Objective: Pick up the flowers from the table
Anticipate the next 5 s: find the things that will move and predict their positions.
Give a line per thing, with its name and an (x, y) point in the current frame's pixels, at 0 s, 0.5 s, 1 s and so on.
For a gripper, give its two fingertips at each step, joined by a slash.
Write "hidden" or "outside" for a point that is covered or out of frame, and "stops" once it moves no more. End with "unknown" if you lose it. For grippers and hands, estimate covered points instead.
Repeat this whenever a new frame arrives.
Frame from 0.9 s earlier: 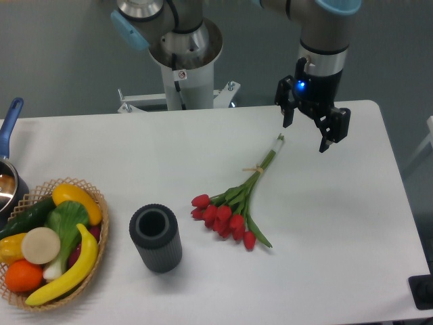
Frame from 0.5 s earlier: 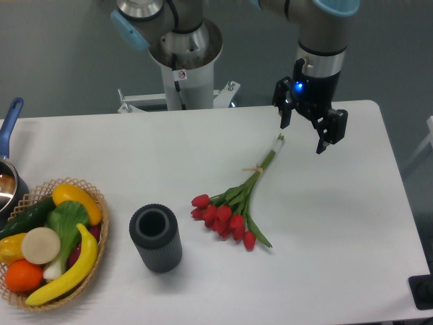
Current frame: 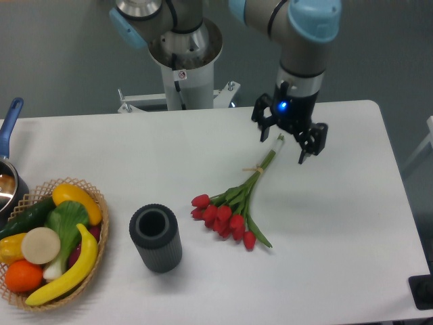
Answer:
dark grey ribbed vase: (156, 238) (156, 238) (156, 238) (154, 238) (150, 237) (145, 236) stops
gripper: (303, 159)/(267, 140) (269, 180)/(238, 160) (268, 194)/(239, 174) (265, 197)/(238, 177) (259, 196)/(233, 176) (254, 195)/(234, 180) (250, 194)/(236, 184) (250, 194)/(240, 187) (251, 193)/(241, 186) (256, 194)/(246, 187) (249, 189)/(236, 182)

